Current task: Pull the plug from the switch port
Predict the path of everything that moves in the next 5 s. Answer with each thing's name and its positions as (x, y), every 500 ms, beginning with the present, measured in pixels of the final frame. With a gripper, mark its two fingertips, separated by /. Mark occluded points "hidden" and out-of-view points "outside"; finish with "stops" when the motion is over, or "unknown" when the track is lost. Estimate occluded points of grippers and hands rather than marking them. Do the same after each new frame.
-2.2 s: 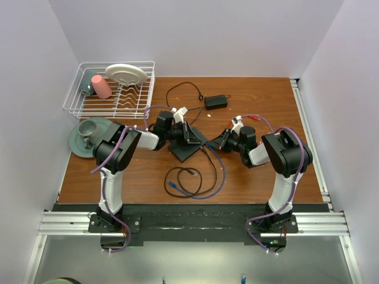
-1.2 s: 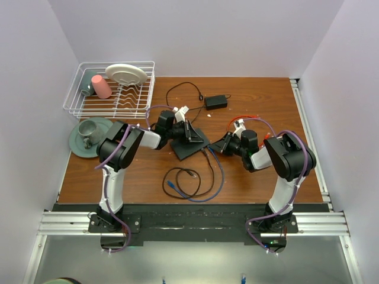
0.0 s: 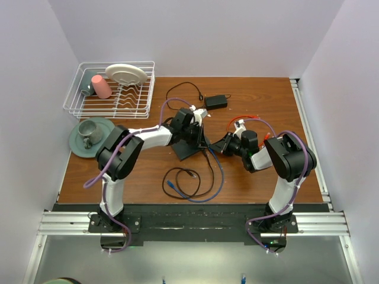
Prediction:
black network switch: (190, 144) (191, 144) (188, 141) (181, 138) stops
blue ethernet cable: (203, 182) (203, 182) (203, 182) (205, 180) (209, 172) (217, 164) (230, 146) (242, 132) (241, 149) (252, 160) (252, 160)
coiled black ethernet cable: (190, 179) (190, 179) (189, 177) (188, 175) (188, 174) (189, 173) (191, 172) stops
robot's left gripper: (207, 146)/(207, 146) (208, 148)/(208, 148) (203, 144)/(203, 144) (200, 141)/(200, 141) (198, 110)/(202, 111) (183, 124)/(185, 123) (186, 133)/(188, 132) stops
robot's right gripper: (211, 146)/(211, 146) (211, 146)/(211, 147) (211, 148)/(212, 148) (213, 149)/(213, 149) (227, 132)/(228, 133) (238, 122)/(238, 122) (222, 111)/(223, 111) (245, 91)/(245, 91) (262, 102)/(262, 102) (232, 97)/(240, 103) (200, 134)/(205, 137)

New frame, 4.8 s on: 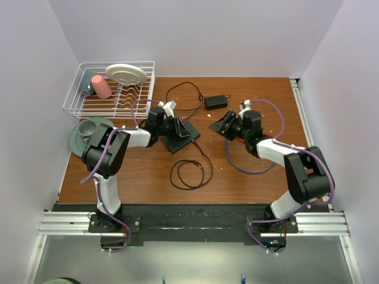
robot's right gripper: (210, 125)/(216, 130) (194, 140)/(199, 142) (194, 141)/(198, 142) (195, 139)/(197, 139) (194, 138)/(197, 139) (194, 139)/(195, 140) stops

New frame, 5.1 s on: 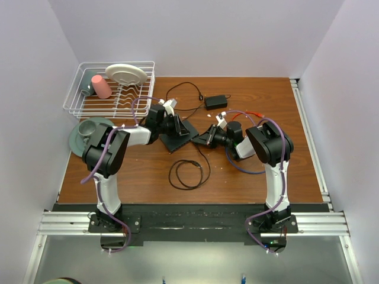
robot's left gripper: (188, 133)/(189, 133) (190, 131)/(191, 131) (189, 132)/(190, 132) (188, 143)/(188, 143) (191, 146)/(191, 146) (193, 145)/(193, 145) (194, 146)/(194, 146) (195, 146)/(195, 146) (190, 136)/(190, 136) (175, 128)/(190, 132) (178, 132)/(191, 136)
robot's right gripper: (193, 141)/(193, 141) (193, 141)/(194, 141) (194, 142)/(194, 142) (194, 142)/(194, 142) (194, 142)/(194, 142) (194, 142)/(195, 142) (197, 145)/(197, 145) (198, 147)/(198, 147) stops

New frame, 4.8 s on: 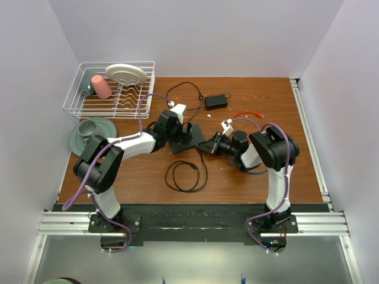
coiled black ethernet cable: (187, 173) (187, 173) (187, 173) (187, 173) (187, 173) (187, 173) (187, 173) (187, 173) (186, 175) (188, 183) (191, 174)
robot's left gripper: (175, 133)/(191, 137) (187, 133)/(187, 133) (186, 130)/(198, 131) (176, 132)/(190, 130) (177, 130)/(179, 130) (189, 139)/(189, 139) (196, 135)/(196, 135) (199, 136)/(199, 136) (199, 133)/(199, 133) (199, 132)/(199, 132) (194, 131)/(200, 129)
robot's right gripper: (198, 149)/(198, 149) (198, 149)/(198, 149) (198, 149)/(198, 149) (198, 149)/(198, 149) (198, 149)/(198, 149) (198, 149)/(198, 149) (198, 149)/(198, 149) (198, 149)/(199, 149) (199, 150)/(199, 150) (197, 160)/(197, 161) (202, 136)/(202, 136)

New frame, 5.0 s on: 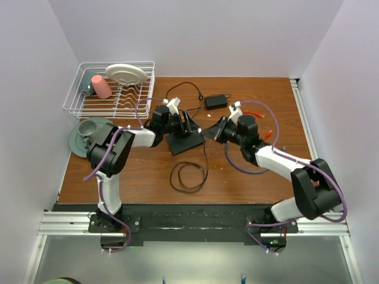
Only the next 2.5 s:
coiled black ethernet cable: (191, 171) (216, 152) (224, 150) stops
robot's left gripper: (193, 130)/(200, 128) (183, 118)/(196, 115) (179, 123)/(193, 120) (171, 126)/(187, 123) (161, 127)/(179, 125) (153, 133)/(171, 131)
robot's right gripper: (202, 132)/(202, 132) (238, 109)/(238, 109) (268, 109)/(269, 110) (250, 94)/(262, 106) (202, 124)/(219, 124) (196, 138)/(215, 134)

